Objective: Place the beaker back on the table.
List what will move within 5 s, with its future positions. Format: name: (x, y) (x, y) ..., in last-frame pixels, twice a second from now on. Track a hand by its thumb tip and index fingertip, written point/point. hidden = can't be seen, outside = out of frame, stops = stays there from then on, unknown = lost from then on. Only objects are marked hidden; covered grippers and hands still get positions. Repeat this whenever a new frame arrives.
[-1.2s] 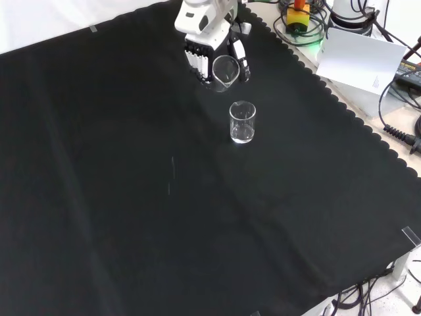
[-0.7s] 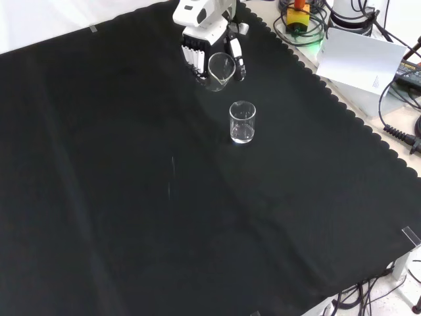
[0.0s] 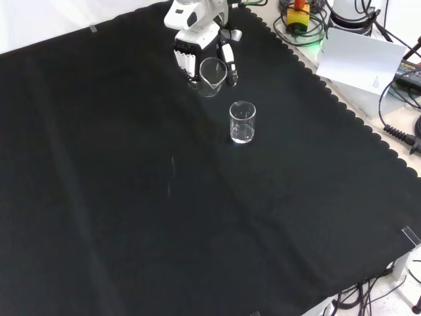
clear glass beaker with spout: (211, 77) (198, 88) (187, 102) (183, 112) (180, 118) (176, 124) (174, 128) (170, 129) (167, 131) stops
white five-fingered robot hand: (233, 83)/(194, 82) (221, 94)/(180, 91) (209, 107)/(169, 104) (204, 116)/(165, 114) (201, 121)/(161, 119) (197, 126)/(158, 125) (195, 130)/(155, 129) (191, 131)/(151, 131) (186, 130)/(146, 133) (190, 126)/(149, 134) (195, 107)/(149, 113)

